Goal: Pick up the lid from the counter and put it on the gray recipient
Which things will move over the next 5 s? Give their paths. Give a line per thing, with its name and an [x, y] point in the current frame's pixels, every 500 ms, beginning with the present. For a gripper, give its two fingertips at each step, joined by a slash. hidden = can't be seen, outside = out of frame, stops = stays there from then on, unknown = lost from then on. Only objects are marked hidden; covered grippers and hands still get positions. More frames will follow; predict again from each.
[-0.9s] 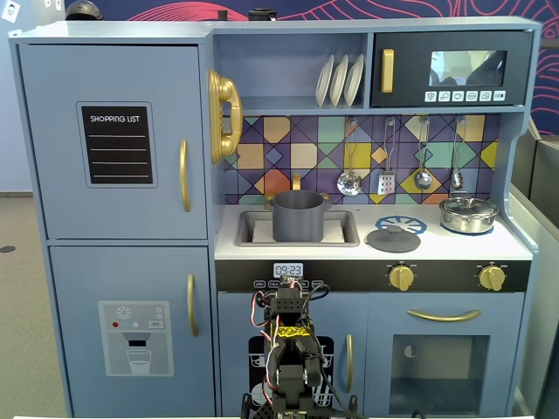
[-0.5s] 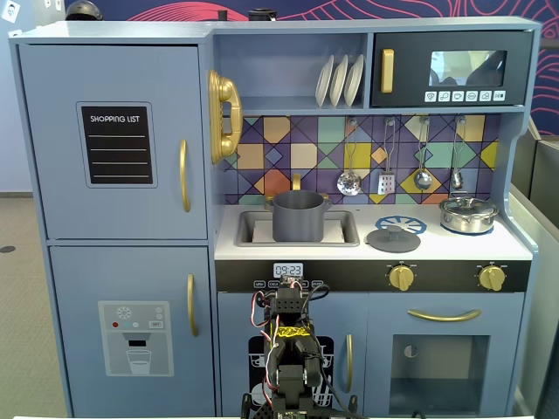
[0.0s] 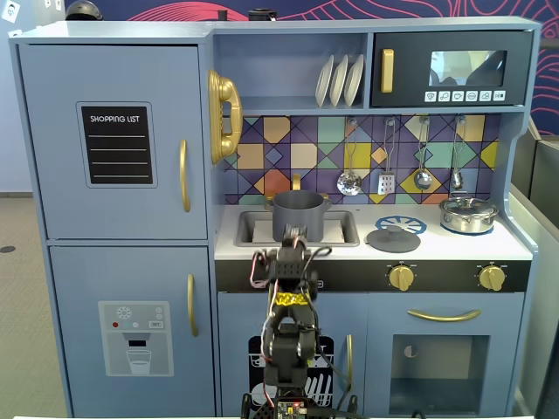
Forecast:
gray pot lid: [393, 239] [393, 239] [393, 239] [393, 239] [395, 239] [394, 236] [378, 200] [326, 180] [308, 185] [302, 194] [300, 196]
black robot gripper: [293, 265]/[300, 265] [335, 225]/[346, 227] [370, 229]/[391, 234] [386, 229]/[405, 233] [391, 229]/[402, 232] [389, 227]/[398, 229] [373, 192]/[382, 194] [321, 172]/[330, 174] [303, 177]/[313, 178] [297, 186]/[307, 186] [295, 187]/[304, 187]

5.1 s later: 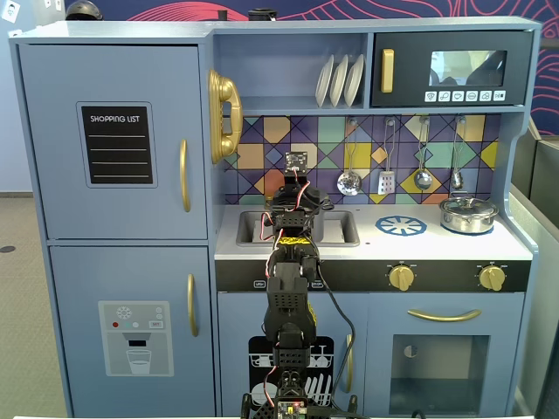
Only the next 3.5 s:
black robot gripper: [294, 188]/[304, 188] [292, 190]/[306, 190] [291, 190]/[311, 190] [292, 192]/[311, 192] [292, 220]/[308, 221] [296, 287]/[305, 288] [294, 303]/[302, 303] [291, 305]/[298, 305]

